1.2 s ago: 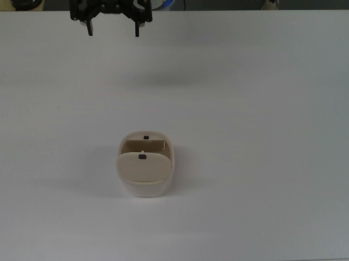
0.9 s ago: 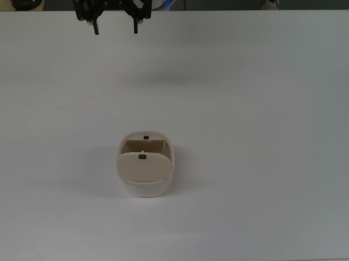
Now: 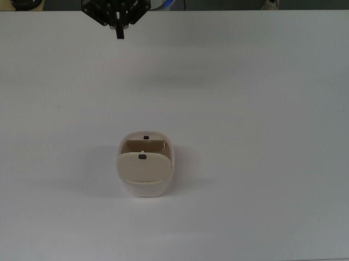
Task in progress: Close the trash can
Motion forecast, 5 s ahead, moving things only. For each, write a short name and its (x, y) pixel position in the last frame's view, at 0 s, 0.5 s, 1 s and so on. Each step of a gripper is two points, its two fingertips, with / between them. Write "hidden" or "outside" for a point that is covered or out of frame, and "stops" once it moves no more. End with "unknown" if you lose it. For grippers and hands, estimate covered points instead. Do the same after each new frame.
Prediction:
white trash can lid: (144, 167) (144, 167) (144, 167) (144, 164) (145, 157) stops
gripper: (120, 36)/(122, 36) (115, 87)/(116, 87) (130, 151)/(130, 151) (146, 163)/(146, 163) (138, 149)/(139, 149) (136, 141)/(137, 141) (136, 142)/(137, 142) (133, 111)/(133, 111) (128, 50)/(129, 50) (109, 39)/(132, 40) (99, 36)/(141, 37)

